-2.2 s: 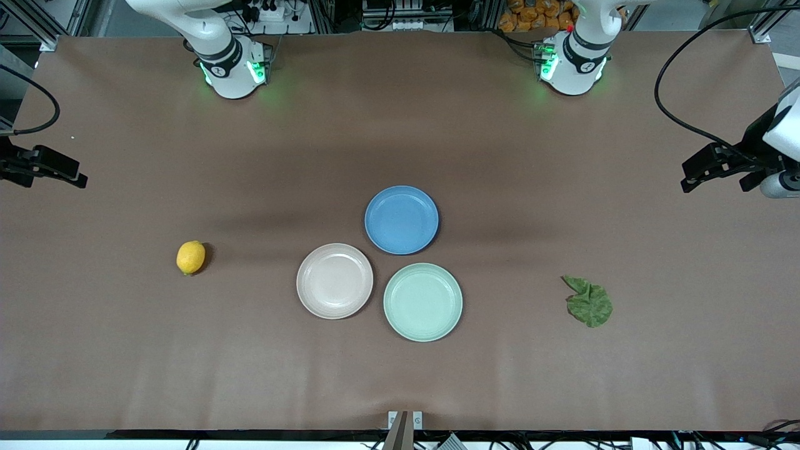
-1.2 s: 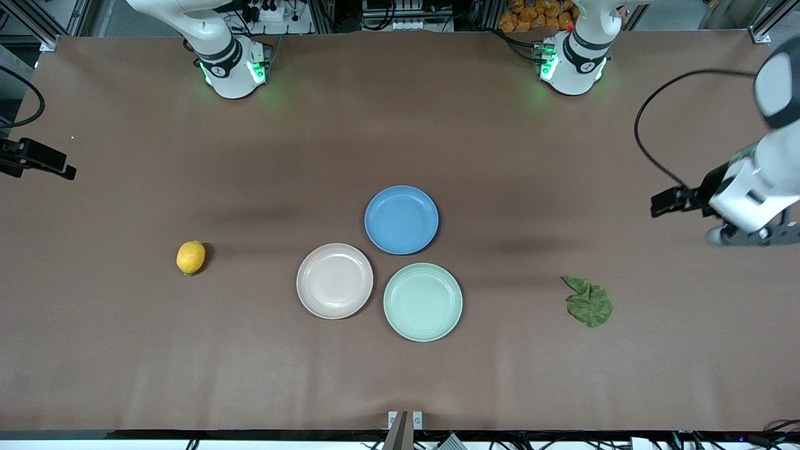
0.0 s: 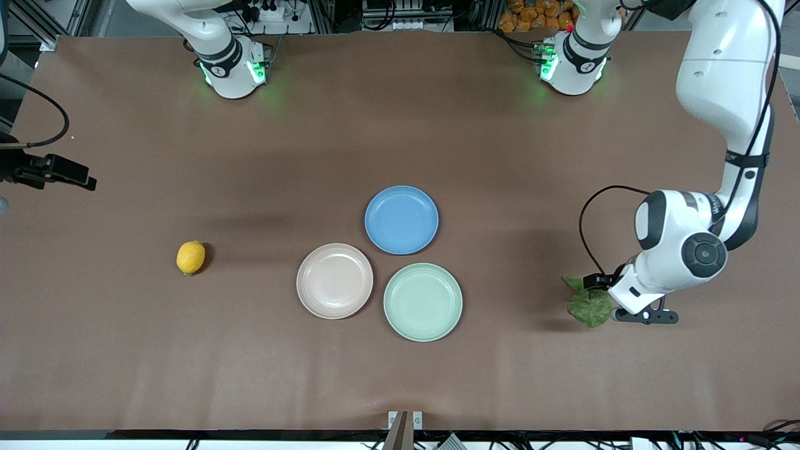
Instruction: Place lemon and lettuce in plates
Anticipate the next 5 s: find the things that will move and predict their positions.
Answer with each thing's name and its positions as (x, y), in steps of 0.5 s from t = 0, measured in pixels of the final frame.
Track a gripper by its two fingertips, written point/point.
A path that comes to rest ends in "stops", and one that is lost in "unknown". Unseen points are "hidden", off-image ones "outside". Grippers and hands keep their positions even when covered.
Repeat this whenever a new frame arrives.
green lettuce leaf: (588, 301) (588, 301) (586, 303) (583, 307) (577, 314) (538, 311) (495, 301) (444, 293) (438, 289) (432, 285) (434, 284)
robot's left gripper: (590, 287)/(625, 288) (575, 293)/(609, 296) (570, 297)/(598, 299) (585, 303)/(588, 304) (582, 311)/(584, 311) (538, 301)/(539, 301) (494, 286)/(496, 287) (444, 281)/(445, 282) (426, 277)/(443, 285) (429, 285)/(462, 299) (476, 279)/(514, 291)
robot's right gripper: (47, 184)/(93, 185) (69, 216)/(113, 216) (90, 241)/(130, 240) (118, 258)/(155, 259) (139, 266)/(173, 266) (157, 268)/(189, 270) (167, 265)/(198, 267) (174, 261)/(205, 263) (183, 262)/(206, 264) (183, 261)/(204, 263) (179, 269)/(200, 272)

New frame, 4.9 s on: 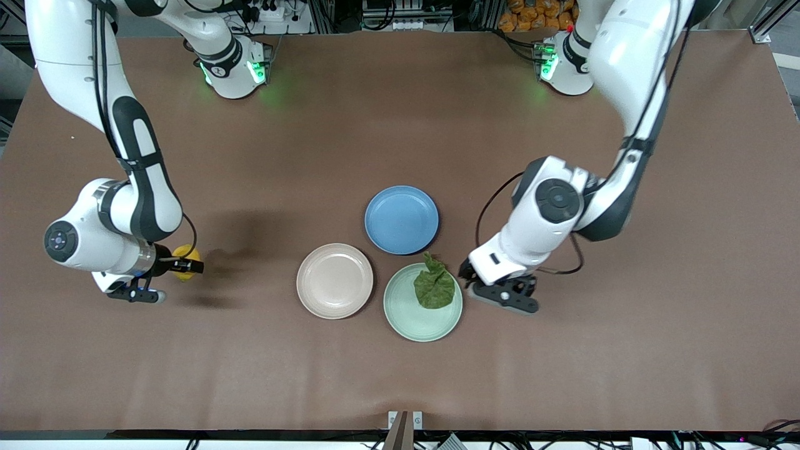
yellow lemon: (186, 261) (191, 274) (226, 282) (268, 287) (295, 294) (312, 288) (322, 283) stops
robot's left gripper: (467, 284)/(504, 297) (527, 260)/(570, 268) (574, 235)/(622, 241) (638, 222)/(689, 222) (658, 212)/(712, 210) (662, 194)/(718, 193) (664, 178)/(719, 177) (666, 174)/(721, 172) (665, 174)/(717, 173) (659, 173)/(711, 172) (656, 169)/(708, 168)
robot's right gripper: (180, 267)/(201, 269) (182, 279)/(203, 283) (219, 288)/(242, 289) (262, 295)/(285, 294) (289, 304)/(312, 303) (305, 296)/(327, 296) (313, 290)/(336, 290) (307, 289)/(338, 290) (300, 288)/(331, 289) (262, 288)/(294, 292) (205, 288)/(237, 297)

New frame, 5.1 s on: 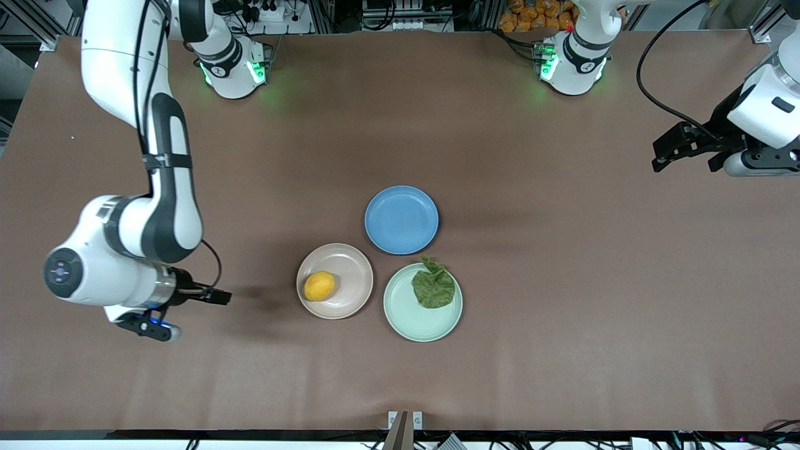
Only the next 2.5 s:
robot's right gripper: (196, 287)/(228, 297) (141, 272)/(174, 278) (94, 249)/(130, 251) (69, 217)/(110, 216) (28, 177)/(73, 178) (50, 169)/(95, 174)

